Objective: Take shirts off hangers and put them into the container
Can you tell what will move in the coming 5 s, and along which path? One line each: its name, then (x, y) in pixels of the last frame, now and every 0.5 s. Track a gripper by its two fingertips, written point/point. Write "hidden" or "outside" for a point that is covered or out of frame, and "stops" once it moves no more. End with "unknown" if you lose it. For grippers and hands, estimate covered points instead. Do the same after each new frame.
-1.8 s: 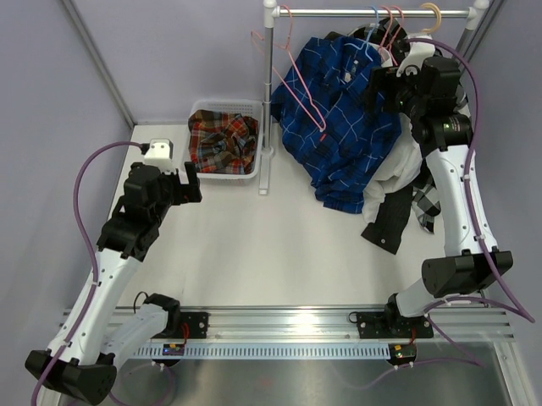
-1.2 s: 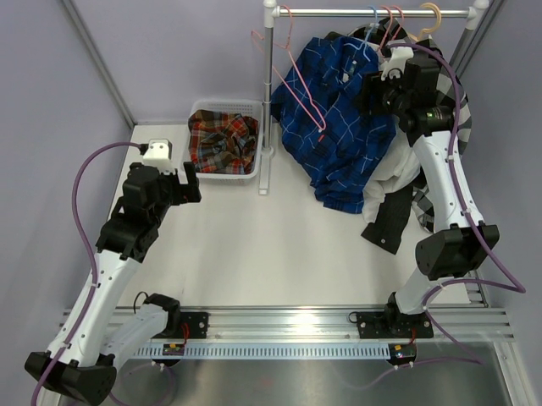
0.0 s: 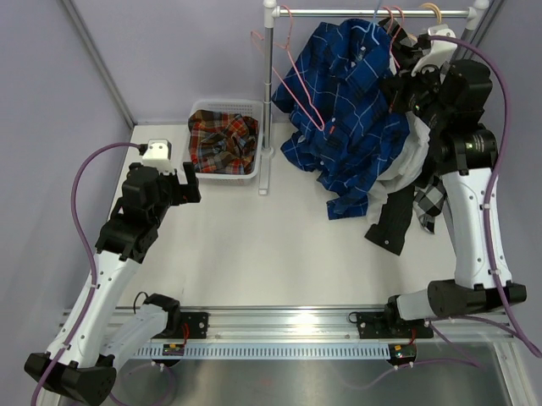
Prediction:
blue plaid shirt: (344, 112) (339, 158) (333, 187) (325, 186) (302, 193) (285, 200) (282, 202) (280, 203) (276, 206) (272, 207) (269, 209)
light blue wire hanger: (360, 58) (357, 128) (345, 168) (321, 158) (276, 168) (242, 182) (233, 185) (231, 187) (230, 191) stops
robot's left gripper: (163, 180)/(197, 179) (163, 180)/(197, 179) (169, 180)/(202, 180) (179, 164)/(211, 164) (213, 146)/(243, 153) (212, 157)/(241, 162) (218, 160)/(238, 162) (226, 159)/(234, 159) (223, 163)/(225, 163) (220, 164)/(221, 164) (218, 164)/(220, 164)
robot's right gripper: (381, 82)/(381, 82) (371, 168)/(371, 168) (362, 211)/(362, 210) (353, 192)/(354, 191) (299, 194)/(300, 194) (265, 201)/(266, 201) (261, 200)/(262, 200) (258, 206)/(259, 206) (254, 210)/(266, 198) (273, 206)/(290, 193) (238, 226)/(257, 219)

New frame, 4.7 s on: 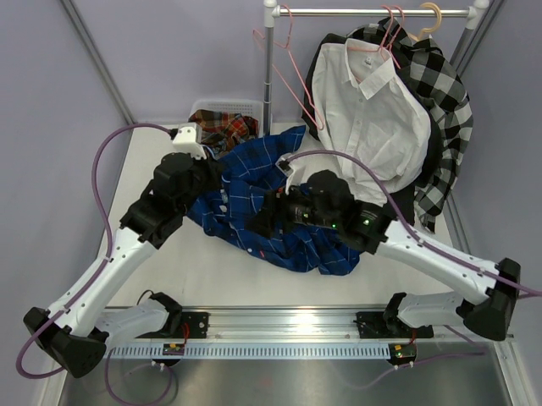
blue plaid shirt: (270, 207) (268, 210) (267, 211) (266, 210) (265, 209) (265, 210) (268, 213) (272, 217) (274, 220) stops
light blue wire hanger: (229, 194) (228, 195) (226, 195) (224, 193) (221, 192) (221, 192) (229, 194) (238, 197) (244, 199) (246, 201) (248, 203)
robot's left gripper: (219, 164)/(221, 164) (217, 164)/(218, 164) (212, 162)/(213, 162) (211, 163)/(212, 163) (210, 163)/(211, 163) (203, 161)/(205, 161) (214, 163)/(216, 163) (221, 163)/(222, 163) (229, 164)/(230, 165) (235, 167)/(236, 167) (233, 169)/(234, 169)
robot's right gripper: (246, 225)/(263, 214) (234, 222)/(250, 216) (235, 219)/(255, 215) (238, 213)/(259, 210) (238, 207)/(242, 206) (285, 191)/(285, 191) (352, 197)/(352, 197) (337, 218)/(337, 218) (321, 221)/(341, 212) (305, 203)/(326, 185) (267, 219)/(280, 203)

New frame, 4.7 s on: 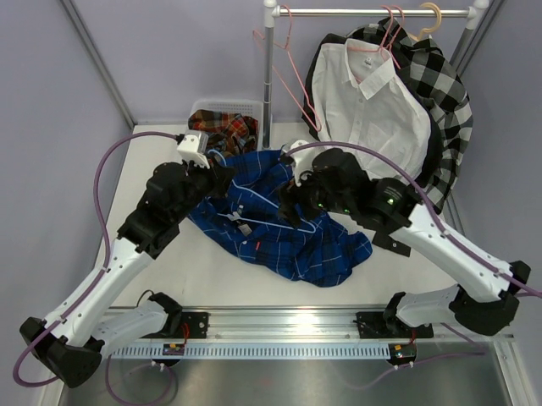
light blue wire hanger: (246, 201) (249, 204) (255, 207) (295, 199) (360, 162) (390, 114) (362, 100) (334, 86) (307, 73) (308, 70) (313, 73)
robot's left gripper: (234, 169)/(235, 169) (233, 169)/(234, 169) (220, 165)/(245, 169) (205, 165)/(235, 170) (183, 164)/(216, 164) (181, 164)/(215, 164) (180, 164)/(214, 164) (183, 164)/(217, 165) (184, 164)/(218, 165) (197, 170)/(230, 170) (225, 186)/(255, 183)
robot's right gripper: (278, 213)/(296, 195) (267, 212)/(273, 206) (279, 213)/(279, 213) (318, 225)/(318, 225) (386, 195)/(386, 195) (397, 147)/(397, 147) (358, 113)/(358, 113) (334, 72)/(334, 72) (323, 90)/(323, 90) (331, 106)/(364, 97) (364, 166)/(398, 164)

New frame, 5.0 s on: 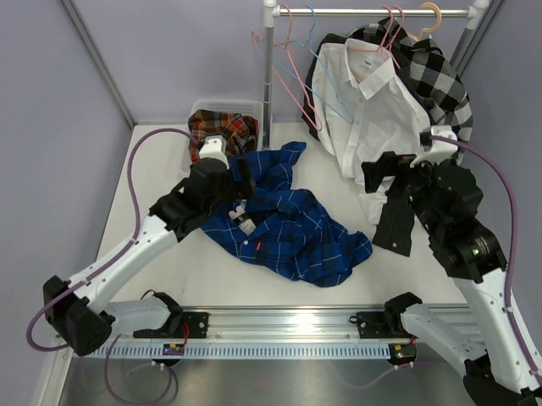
blue plaid shirt: (274, 222) (274, 220) (274, 219) (274, 219) (258, 192) (241, 164) (228, 171) (216, 160) (204, 163) (197, 188) (216, 186)
robot's left gripper: (223, 185)/(253, 182) (239, 191)/(267, 184) (245, 197)/(265, 192) (251, 204)/(251, 204) (235, 170)/(235, 170) (162, 44)/(162, 44) (182, 29)/(182, 29) (188, 56)/(188, 56) (97, 15)/(97, 15) (183, 10)/(183, 10) (210, 65)/(210, 65)
robot's right gripper: (364, 162)/(398, 160) (350, 200)/(379, 198) (349, 203)/(376, 198) (349, 203)/(376, 198) (347, 202)/(375, 198) (346, 202)/(373, 198) (345, 202)/(373, 198) (336, 206)/(361, 199) (329, 208)/(352, 198) stops

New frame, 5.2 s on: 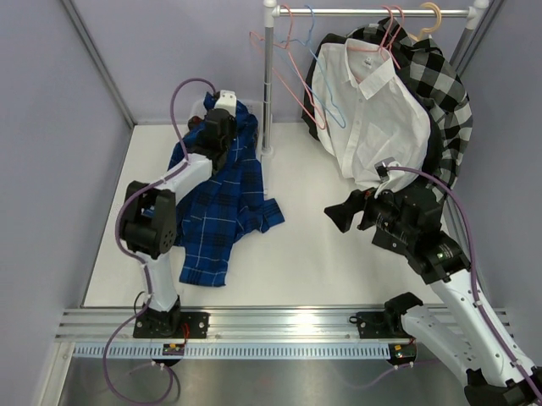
blue plaid shirt: (218, 190) (217, 195) (217, 193) (217, 191) (218, 189) (218, 189) (219, 179) (222, 161) (222, 163) (223, 167) (219, 167)
robot's left gripper: (222, 126)/(222, 126) (212, 148)/(233, 147) (174, 117)/(208, 112) (174, 210)/(203, 206) (179, 217)/(207, 213) (199, 211)/(199, 211) (199, 183)/(199, 183) (204, 65)/(204, 65) (240, 125)/(240, 125) (243, 134)/(243, 134) (214, 108)/(241, 104)

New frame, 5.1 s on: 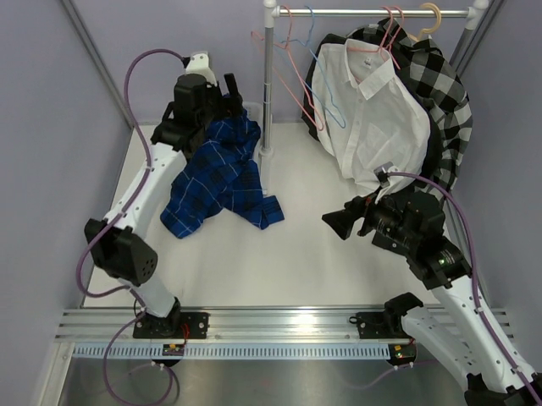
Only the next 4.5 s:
blue plaid shirt: (217, 167) (214, 159) (213, 159) (210, 155) stops
robot's left gripper: (211, 103)/(241, 99) (244, 188)/(273, 189) (243, 212)/(267, 212) (245, 212)/(245, 212) (221, 133)/(221, 133) (226, 126)/(226, 126) (226, 142)/(235, 143) (205, 109)/(235, 105) (164, 187)/(190, 174) (169, 200)/(186, 183)

